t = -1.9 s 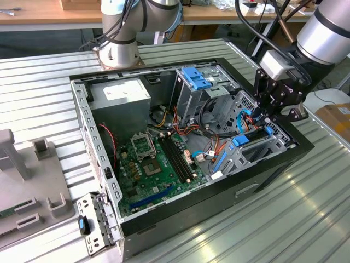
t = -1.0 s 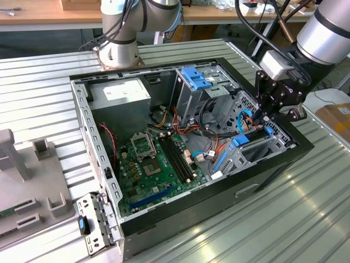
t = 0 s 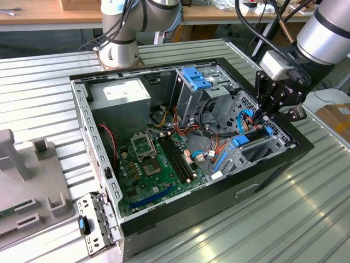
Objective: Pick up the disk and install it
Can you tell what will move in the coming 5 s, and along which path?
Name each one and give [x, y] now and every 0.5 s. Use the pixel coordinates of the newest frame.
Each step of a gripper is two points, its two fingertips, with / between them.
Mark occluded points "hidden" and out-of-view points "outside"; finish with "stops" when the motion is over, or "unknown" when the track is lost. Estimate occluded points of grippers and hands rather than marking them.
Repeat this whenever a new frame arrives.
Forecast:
gripper: [257, 119]/[259, 121] [256, 119]/[258, 121] [256, 119]/[258, 121] [257, 120]/[259, 123] [257, 121]/[259, 123] [258, 122]/[260, 124] [257, 123]/[259, 125] [257, 123]/[259, 125] stops

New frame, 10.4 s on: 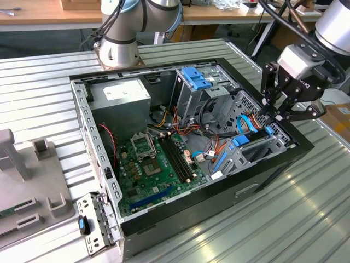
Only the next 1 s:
gripper: [263, 114]/[270, 121] [264, 112]/[271, 120] [258, 108]/[265, 115]

